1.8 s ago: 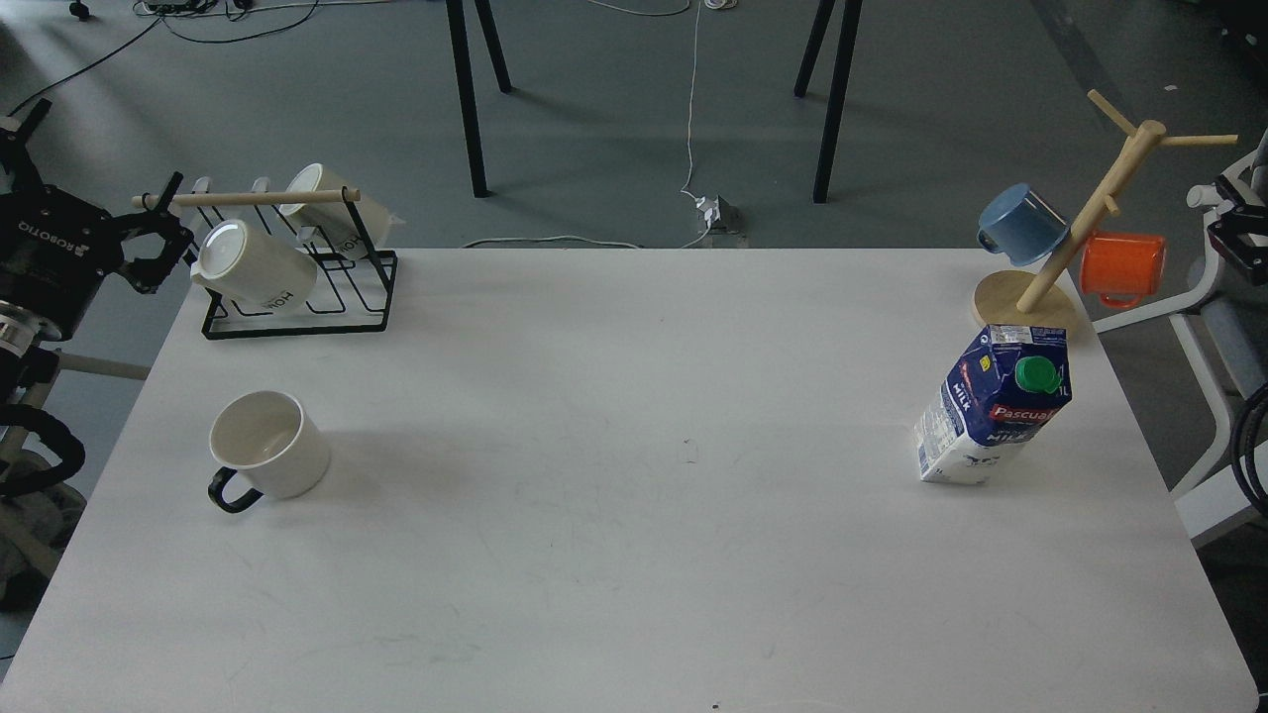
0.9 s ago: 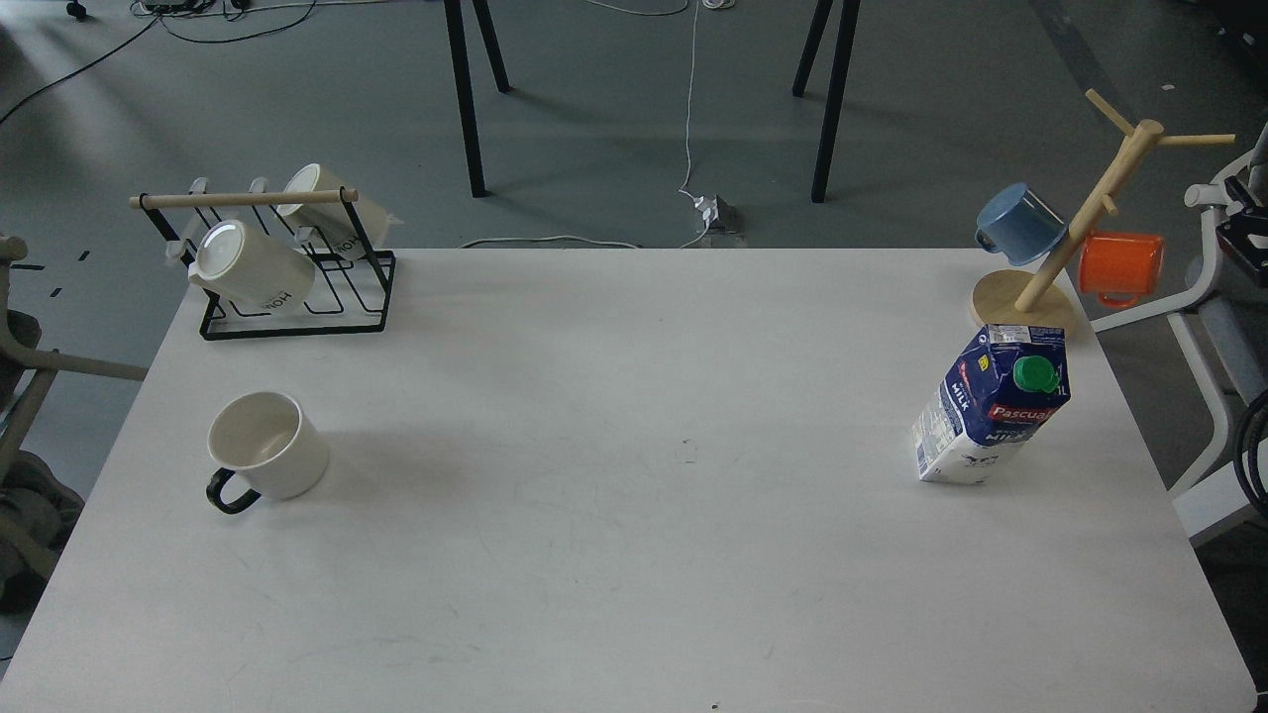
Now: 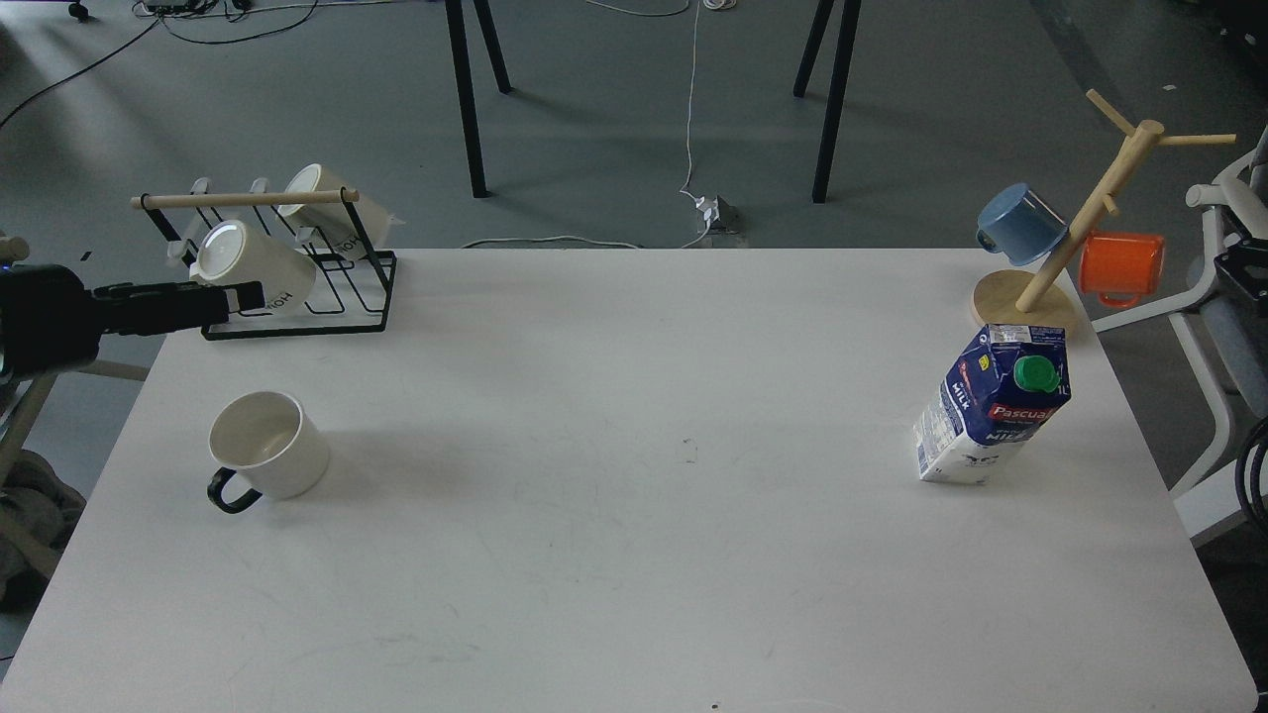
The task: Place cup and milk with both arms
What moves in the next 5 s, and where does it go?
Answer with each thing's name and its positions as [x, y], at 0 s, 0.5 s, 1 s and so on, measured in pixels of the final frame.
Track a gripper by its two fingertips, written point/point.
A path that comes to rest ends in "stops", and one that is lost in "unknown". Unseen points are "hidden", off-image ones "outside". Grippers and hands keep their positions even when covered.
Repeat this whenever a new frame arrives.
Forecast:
white mug with black handle: [269, 450] [269, 450] [269, 450] [269, 450] [269, 450] [275, 452] [381, 382] [612, 388] [691, 451] [701, 468] [705, 471]
robot's left gripper: [228, 328]/[154, 304] [182, 468]/[111, 426] [218, 464]/[149, 428] [230, 469]/[163, 436] [236, 479]/[194, 455] [224, 464]/[224, 464] [275, 382]/[275, 382] [598, 383]/[597, 382] [657, 442]/[655, 438] [655, 461]/[644, 440] [642, 447]/[623, 415]
robot's right gripper: outside/[1234, 213] outside/[1233, 227] outside/[1235, 234] outside/[1235, 242] outside/[1235, 255] outside/[1240, 265] outside/[1243, 274] outside/[1261, 286] outside/[1259, 274] stops

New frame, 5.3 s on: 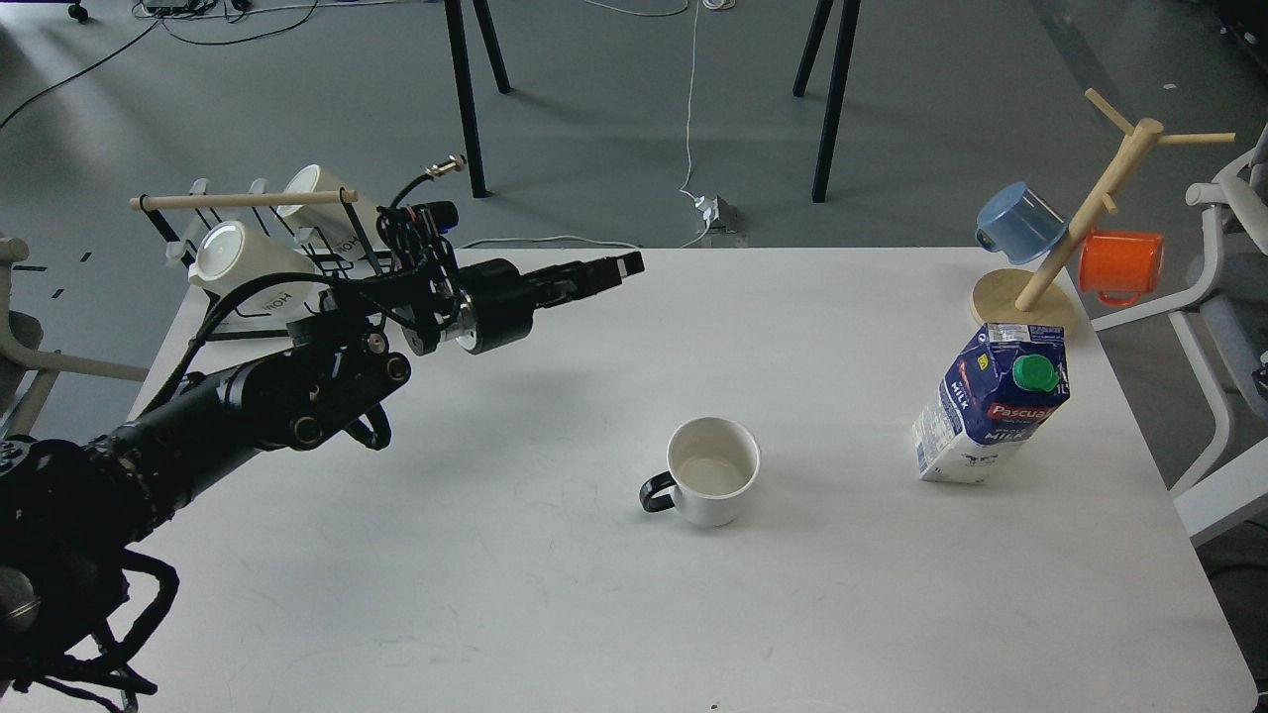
blue and white milk carton: [993, 404] [993, 404] [993, 404] [993, 404] [993, 404] [989, 403] [985, 401] [979, 401] [926, 414] [866, 427] [838, 439]
robot's left gripper: [635, 349]/[603, 330] [398, 141]/[403, 206] [299, 238]/[312, 306] [304, 299]/[315, 365] [307, 319]/[317, 384] [308, 339]/[317, 404] [309, 351]/[317, 416] [310, 352]/[318, 417] [310, 364]/[317, 429] [309, 372]/[316, 437] [309, 375]/[315, 440]
robot's right gripper: outside/[1266, 314] outside/[1179, 467] [1098, 506]/[1024, 537] [1045, 487]/[974, 512] [1041, 443]/[969, 469] [1033, 421]/[961, 445] [1024, 406]/[957, 425] [999, 411]/[967, 421] [956, 386]/[925, 399] [882, 431]/[854, 450] [850, 442]/[820, 463]

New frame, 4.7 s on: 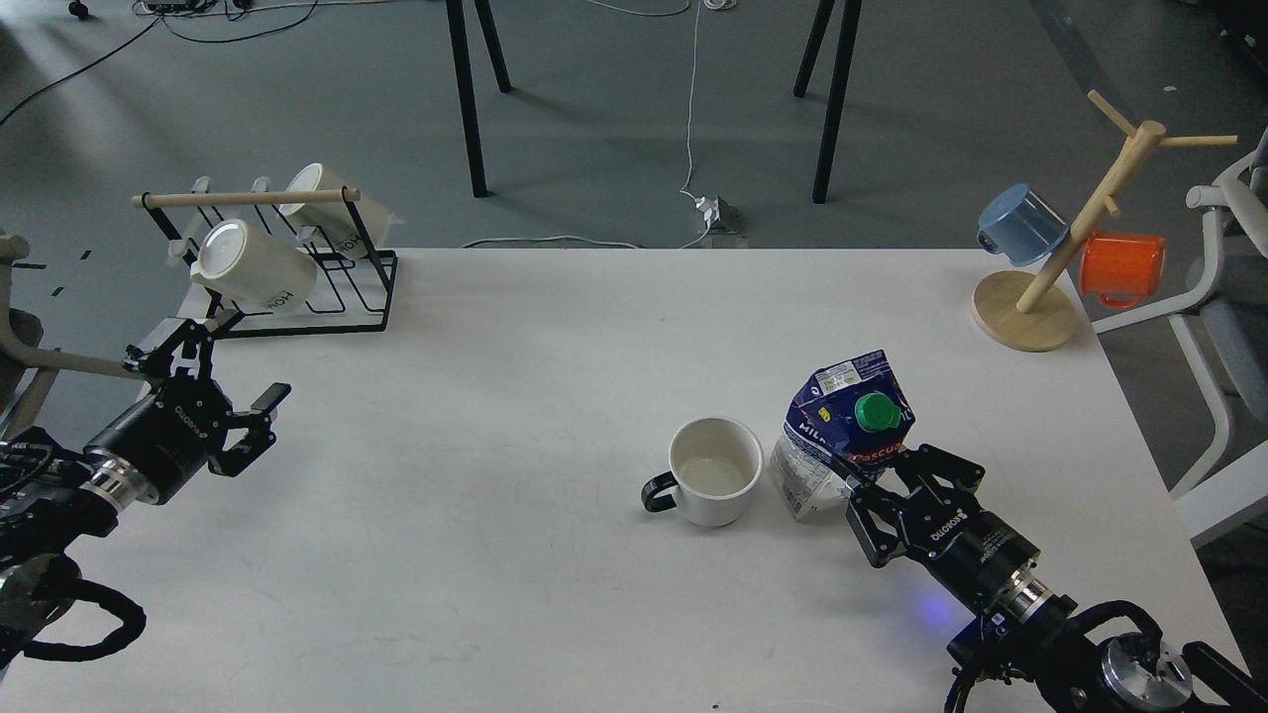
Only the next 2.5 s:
robot's left gripper: [309, 374]/[316, 439] [308, 375]/[315, 441] [308, 377]/[314, 442] [308, 378]/[315, 443] [303, 368]/[311, 433] [223, 279]/[242, 347]
robot's right gripper: [864, 436]/[836, 456] [852, 444]/[821, 466] [876, 447]/[816, 489] [893, 473]/[830, 517] [1201, 383]/[1105, 418] [1230, 205]/[1127, 246]

